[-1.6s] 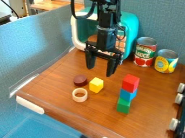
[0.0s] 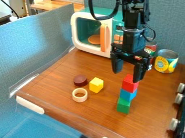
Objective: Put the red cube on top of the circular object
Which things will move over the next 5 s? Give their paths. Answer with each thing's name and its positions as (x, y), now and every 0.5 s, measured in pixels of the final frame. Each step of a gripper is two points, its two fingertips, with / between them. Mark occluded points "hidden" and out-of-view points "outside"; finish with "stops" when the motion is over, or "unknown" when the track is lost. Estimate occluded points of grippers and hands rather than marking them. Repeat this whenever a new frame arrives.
red cube: (130, 83) (130, 83) (128, 81) (126, 78) (113, 78) (85, 83) (73, 85) (82, 83) (79, 85) (73, 87) (77, 87)
black robot gripper: (116, 72)/(136, 82) (117, 80)/(137, 88) (117, 81)/(135, 88) (116, 81)/(133, 87) (105, 82)/(120, 87) (78, 87)/(92, 91) (67, 89)/(80, 92) (76, 87)/(89, 91) (72, 88)/(85, 92) (66, 91)/(80, 95) (71, 91)/(83, 95)

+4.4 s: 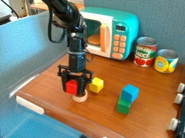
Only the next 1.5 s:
red cube: (73, 87) (76, 87) stops
black robot gripper: (66, 91)/(79, 95) (70, 91)/(82, 95) (70, 92)/(83, 96) (68, 91)/(85, 96)

